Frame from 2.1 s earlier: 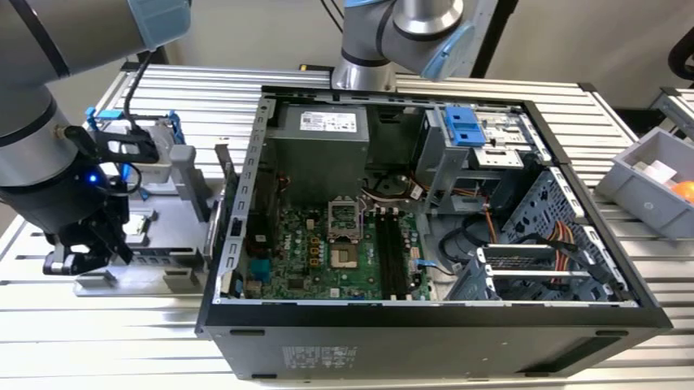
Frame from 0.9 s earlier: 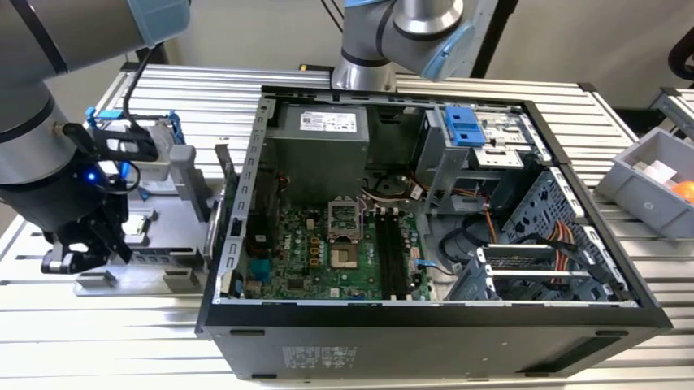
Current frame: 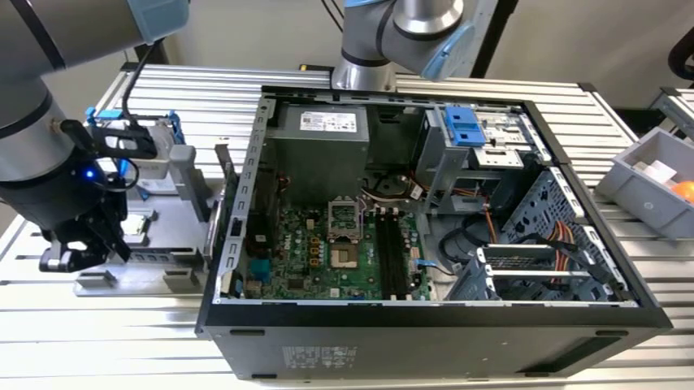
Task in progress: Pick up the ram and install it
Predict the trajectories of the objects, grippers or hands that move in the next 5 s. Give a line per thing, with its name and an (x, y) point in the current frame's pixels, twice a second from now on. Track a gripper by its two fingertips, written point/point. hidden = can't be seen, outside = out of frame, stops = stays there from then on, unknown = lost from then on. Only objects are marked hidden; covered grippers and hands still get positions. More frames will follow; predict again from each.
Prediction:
gripper: (119, 259)/(119, 259) (118, 258)/(118, 258) (118, 257)/(118, 257) (117, 256)/(117, 256) (116, 255)/(116, 255) (115, 253)/(115, 253) (114, 252)/(114, 252) (113, 251)/(113, 251) stops

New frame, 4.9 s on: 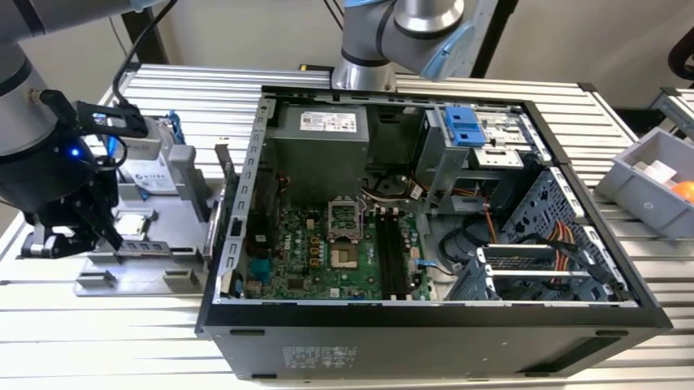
RAM stick: (114, 247) (113, 246) (113, 245) (112, 244) (112, 243) (112, 242) (111, 241) (111, 240) (110, 239) stops
gripper: (110, 247)/(110, 247) (110, 246)/(110, 246) (109, 245)/(109, 245) (108, 244)/(108, 244) (108, 243)/(108, 243) (107, 242)/(107, 242) (106, 241)/(106, 241) (105, 239)/(105, 239) stops

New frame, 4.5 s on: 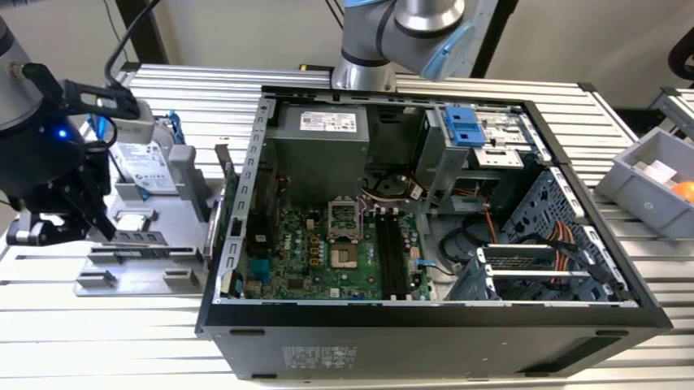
RAM stick: (110, 237) (108, 234) (107, 231) (105, 229) (105, 226) (106, 223) (105, 219) (103, 215) (101, 212) (99, 209) (97, 206)
gripper: (104, 237)/(104, 237) (103, 235)/(103, 235) (101, 232)/(101, 232) (100, 229)/(100, 229) (100, 226)/(100, 226) (102, 223)/(102, 223) (102, 220)/(102, 220) (100, 216)/(100, 216) (98, 212)/(98, 212) (96, 209)/(96, 209) (94, 206)/(94, 206)

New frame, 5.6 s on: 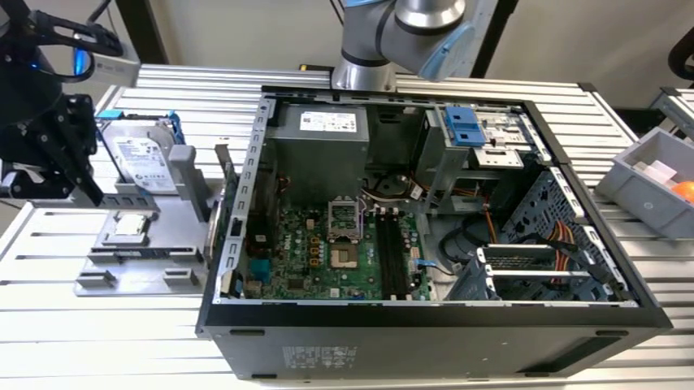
RAM stick: (93, 202) (92, 199) (90, 197) (88, 194) (86, 192) (84, 189) (81, 186) (79, 184) stops
gripper: (92, 202)/(92, 202) (90, 200)/(90, 200) (88, 197)/(88, 197) (86, 194)/(86, 194) (85, 192)/(85, 192) (83, 189)/(83, 189) (81, 187)/(81, 187) (80, 185)/(80, 185) stops

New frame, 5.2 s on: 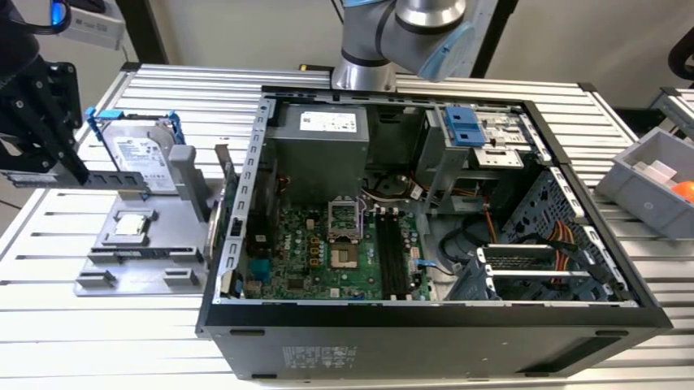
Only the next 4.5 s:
RAM stick: (76, 180) (79, 180) (82, 180) (89, 180) (98, 180) (109, 180) (118, 180) (124, 179) (134, 179) (146, 179)
gripper: (78, 181)/(78, 181) (77, 181)/(77, 181) (81, 180)/(81, 180) (89, 181)/(89, 181) (98, 181)/(98, 181) (110, 181)/(110, 181) (120, 181)/(120, 181) (123, 180)/(123, 180) (135, 180)/(135, 180) (146, 180)/(146, 180)

